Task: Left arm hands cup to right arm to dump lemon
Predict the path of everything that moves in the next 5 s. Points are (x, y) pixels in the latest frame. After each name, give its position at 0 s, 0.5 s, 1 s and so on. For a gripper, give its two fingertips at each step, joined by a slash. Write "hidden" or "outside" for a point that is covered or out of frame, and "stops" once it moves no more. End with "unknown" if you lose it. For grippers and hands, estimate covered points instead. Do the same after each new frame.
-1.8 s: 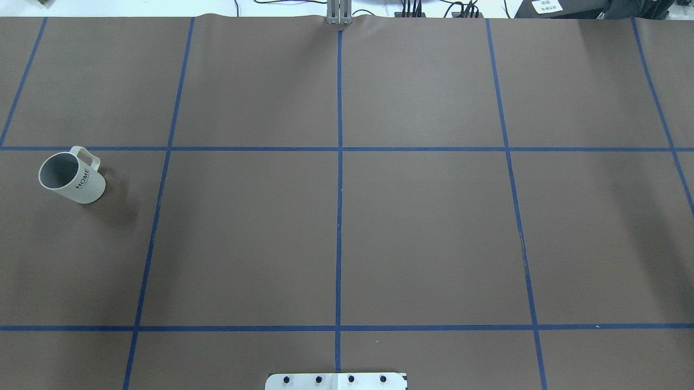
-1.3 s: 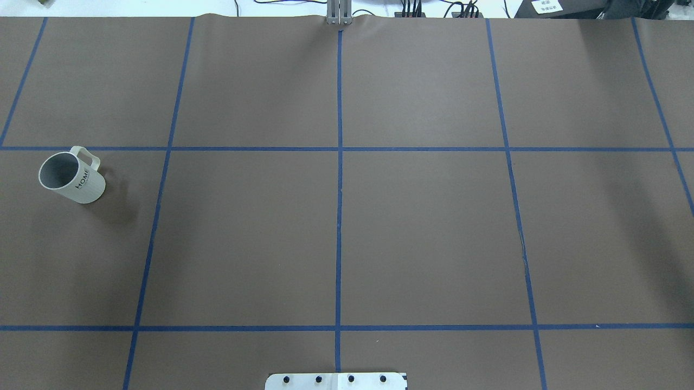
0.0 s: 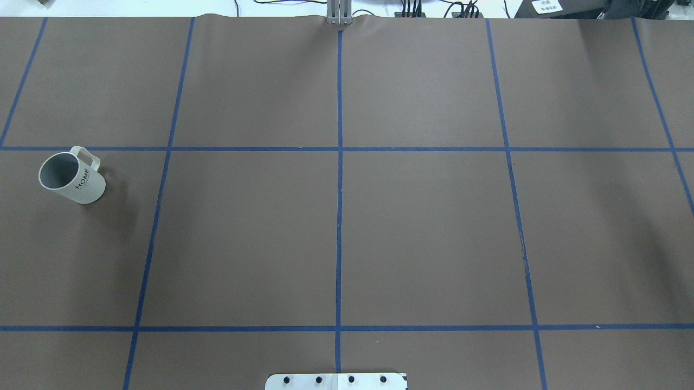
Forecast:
white mug: (73, 177) (73, 177) (73, 177) (73, 177) (74, 177) (77, 176) (96, 156) (131, 122) (181, 80) (230, 50) (283, 46)
robot's left gripper: outside outside/(27, 149) (15, 156)/(52, 160) (37, 164)/(49, 166) (45, 168)/(54, 169) (50, 169)/(51, 169) (61, 160)/(62, 160) (100, 122)/(101, 122) (153, 88)/(154, 87) (203, 58)/(205, 57) (257, 54)/(258, 53)
robot's right gripper: outside (666, 121)/outside (660, 122)/outside (658, 123)/outside (659, 124)/outside (658, 121)/(693, 105) (634, 98)/(664, 74) (601, 77)/(629, 49) (517, 80)/(543, 50) (423, 78)/(457, 43) (368, 90)/(405, 56)

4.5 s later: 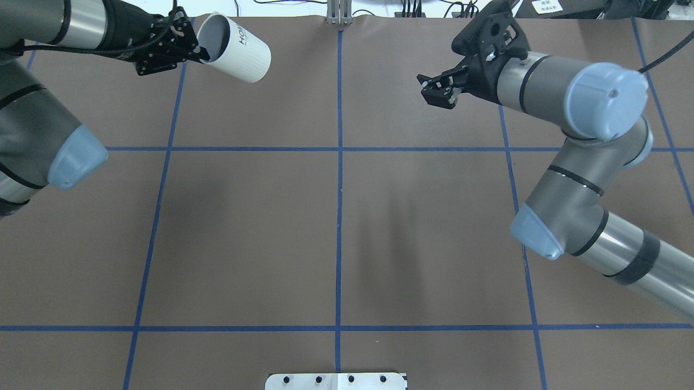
white mug: (234, 48) (287, 46) (309, 51) (325, 58) (341, 64) (345, 68) (348, 71) (350, 73) (355, 75) (357, 78) (358, 80)
robot's left gripper: (208, 56)/(209, 55) (260, 54)/(261, 53) (284, 61)/(285, 60) (296, 68)/(297, 67) (311, 74)/(312, 73) (316, 78)/(318, 77) (318, 83)/(319, 82) (321, 84)/(322, 83) (324, 85)/(325, 84) (329, 90)/(330, 89) (332, 96)/(333, 95)
robot's right gripper: (418, 78)/(452, 44) (364, 91)/(401, 57) (342, 96)/(379, 63) (340, 98)/(375, 63) (336, 102)/(371, 66) (334, 104)/(369, 68) (335, 103)/(371, 67) stops

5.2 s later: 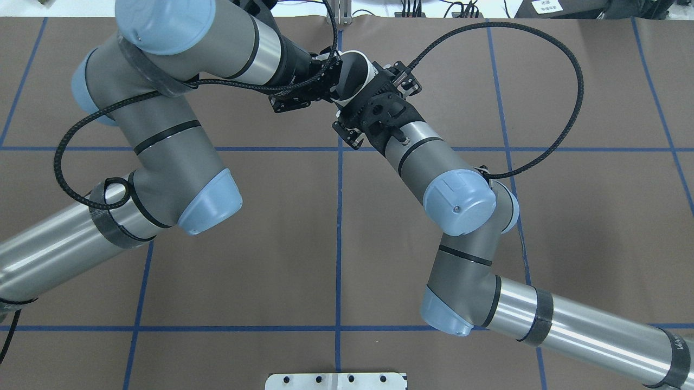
white mug: (358, 81) (356, 80) (357, 71) (391, 32) (452, 14) (518, 27) (603, 71) (669, 116) hidden hidden hidden
robot's left gripper: (333, 97)/(334, 96) (320, 104)/(345, 88) (268, 80)/(312, 55) (158, 56)/(199, 42) (45, 47)/(87, 53) (22, 48)/(64, 59) stops
robot's right gripper: (338, 100)/(373, 67) (339, 99)/(371, 67) (343, 90)/(377, 58) (369, 52)/(410, 28) (419, 31)/(461, 15) (500, 46)/(543, 33) (591, 97)/(634, 83) (677, 149)/outside outside outside outside

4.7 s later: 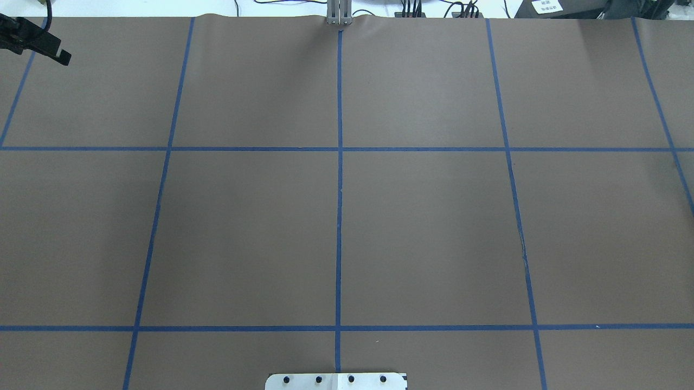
robot's left gripper: (24, 49)/(67, 60) (25, 49)/(67, 60) (25, 48)/(68, 59) (26, 47)/(68, 58) (26, 47)/(68, 58) (26, 47)/(68, 58) (26, 47)/(68, 58) (25, 47)/(67, 59) (22, 53)/(64, 64) (18, 60)/(60, 71) (18, 62)/(60, 72)

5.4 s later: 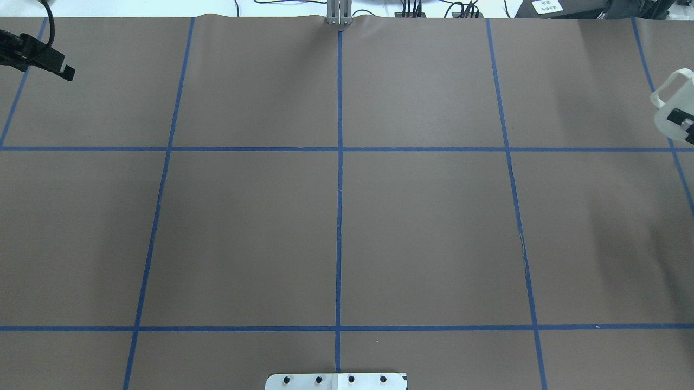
white mug: (680, 107) (622, 65) (562, 36) (503, 47) (444, 58) (385, 69) (373, 73) (367, 76) stops
robot's left gripper: (30, 66)/(72, 75) (85, 69)/(128, 68) (196, 78)/(241, 61) (256, 83)/(301, 58) (295, 80)/(336, 51) (309, 87)/(349, 59) (316, 95)/(355, 67) (328, 95)/(356, 76) (332, 95)/(356, 79) (335, 94)/(355, 81) (340, 92)/(351, 85)
robot's right gripper: (671, 111)/outside (599, 60)/(627, 43) (498, 52)/(531, 33) (426, 60)/(460, 38) (377, 71)/(413, 48) (360, 84)/(395, 61) (352, 88)/(387, 63) stops

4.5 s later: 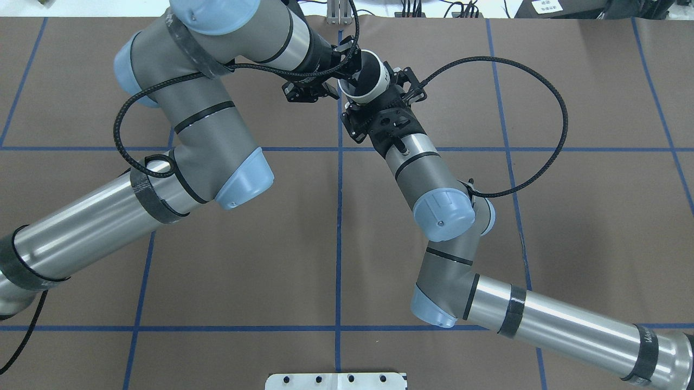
white mug: (365, 78) (366, 78) (368, 79) (369, 80) (370, 82) (370, 82) (369, 79) (368, 79) (365, 79) (356, 77) (320, 75)
robot's left gripper: (336, 94)/(355, 82) (340, 92)/(350, 85) (345, 89)/(346, 88) (345, 89)/(346, 88) (344, 90)/(345, 89) (342, 88)/(344, 87) (341, 86)/(343, 85) (341, 86)/(342, 85) (337, 84)/(339, 84) (328, 77)/(330, 76) (296, 78)/(297, 77)
robot's right gripper: (349, 91)/(384, 65) (349, 91)/(384, 65) (348, 95)/(387, 68) (349, 98)/(387, 71) (348, 95)/(388, 67) (350, 102)/(391, 75) (358, 120)/(399, 93) (354, 130)/(395, 103) (377, 105)/(419, 79) (432, 63)/(473, 38) (476, 39)/(518, 18)

